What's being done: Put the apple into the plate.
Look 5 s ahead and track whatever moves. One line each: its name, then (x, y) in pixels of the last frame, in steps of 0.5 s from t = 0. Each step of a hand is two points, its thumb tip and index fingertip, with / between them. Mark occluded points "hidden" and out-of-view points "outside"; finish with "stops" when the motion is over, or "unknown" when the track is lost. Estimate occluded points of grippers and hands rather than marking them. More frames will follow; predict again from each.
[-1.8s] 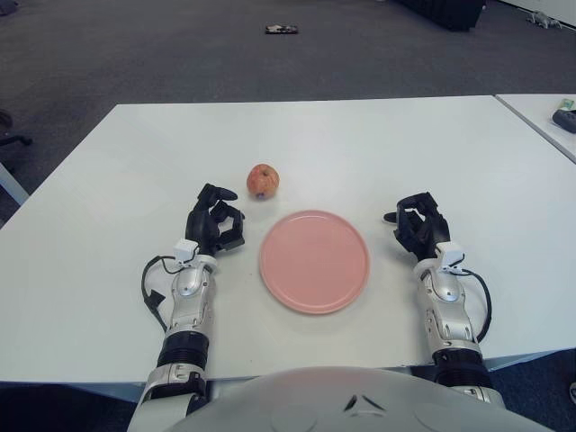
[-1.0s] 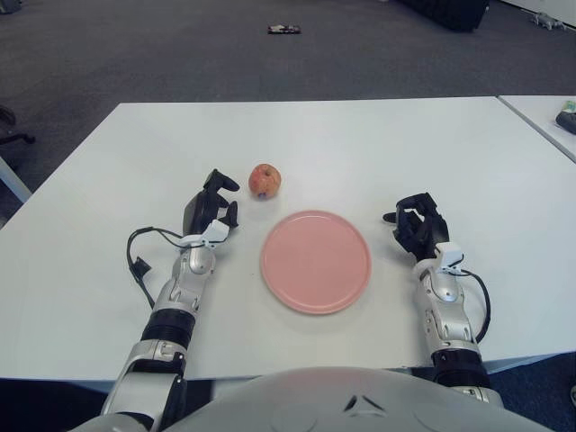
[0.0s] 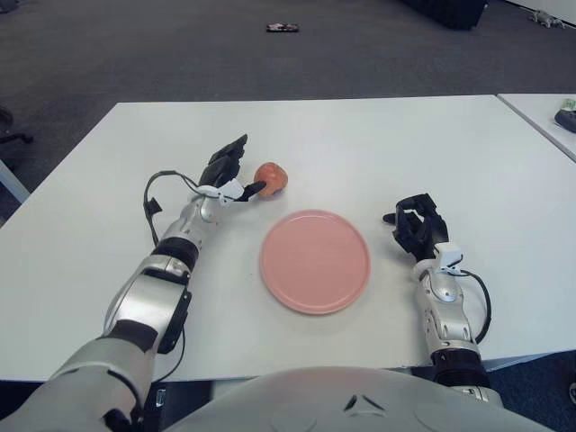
left robot hand: (265, 184)/(247, 135) (269, 189)/(259, 139) (273, 195)/(272, 143) (279, 187)/(283, 133) (287, 180)/(296, 124) (293, 189)/(303, 137) (295, 199)/(306, 151) (286, 200)/(296, 154) (280, 199)/(286, 153) (278, 193)/(279, 148) (280, 192)/(277, 149)

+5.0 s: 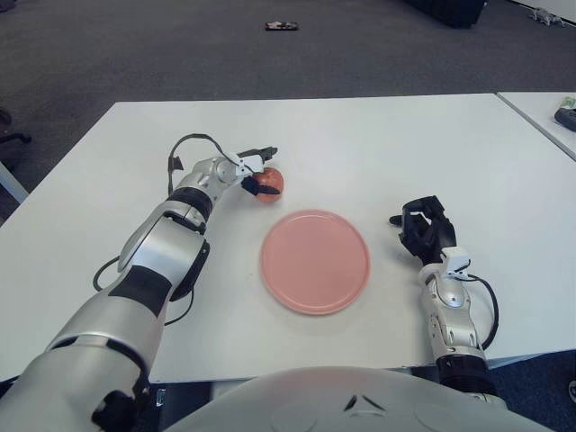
left robot hand: (280, 192)/(277, 149) (285, 196)/(284, 153) (290, 199)/(291, 156) (295, 201)/(296, 157) (292, 204)/(296, 159) (292, 205)/(295, 160) (290, 206)/(297, 163) (286, 207)/(297, 169) (280, 205)/(295, 178) stops

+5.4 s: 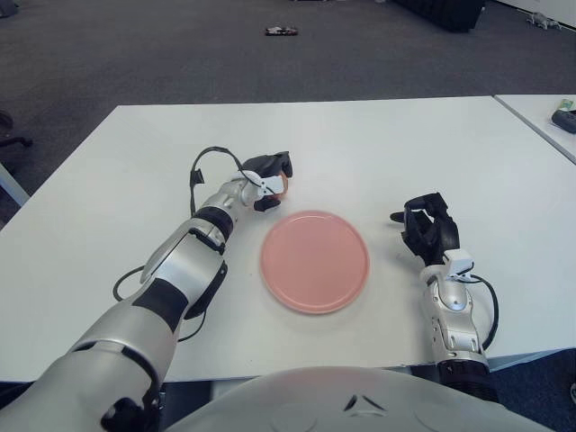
red apple: (271, 185) (270, 183) (273, 184) (274, 185) (279, 167) (281, 161) (292, 180) (301, 202) (304, 222) (307, 241) (308, 246)
left robot hand: (280, 202)/(290, 175) (282, 198)/(288, 173) (284, 197)/(289, 172) (286, 196)/(289, 172) (290, 180)/(295, 152) (292, 177)/(298, 145) (300, 200)/(312, 166) (304, 224)/(324, 193) (302, 242)/(328, 222) (299, 260)/(331, 250) (299, 265)/(333, 258)

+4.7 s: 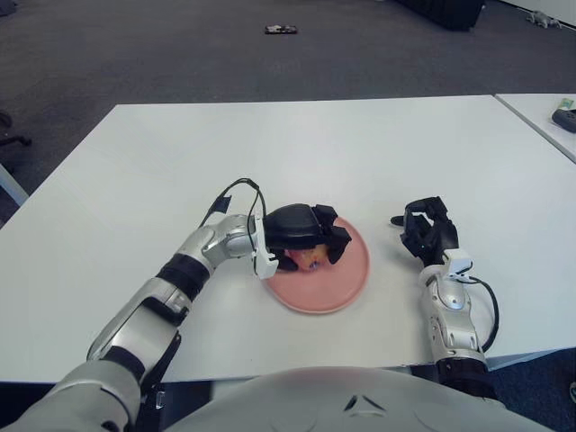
red apple: (308, 249) (308, 244) (308, 241) (310, 242) (313, 243) (315, 239) (332, 235) (333, 224) (326, 217) (327, 223) (335, 235)
left robot hand: (298, 267)/(333, 262) (299, 263)/(333, 255) (302, 261)/(335, 247) (310, 263)/(346, 229) (318, 265)/(357, 211) (315, 245)/(345, 183) (299, 208)/(309, 146) (265, 198)/(252, 140) (234, 200)/(209, 153) (222, 205)/(200, 174) (225, 207)/(205, 181)

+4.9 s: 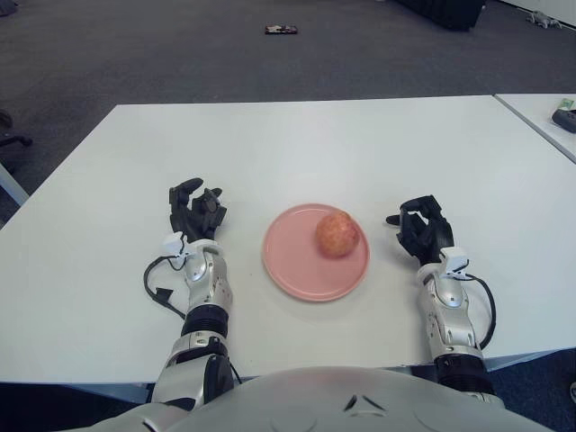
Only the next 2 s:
red apple: (337, 234) (326, 237) (319, 236) (319, 229) (319, 222)
left robot hand: (224, 209)/(203, 181) (228, 201)/(217, 182) (233, 202)/(229, 187) (241, 214)/(240, 198) (247, 223)/(248, 206)

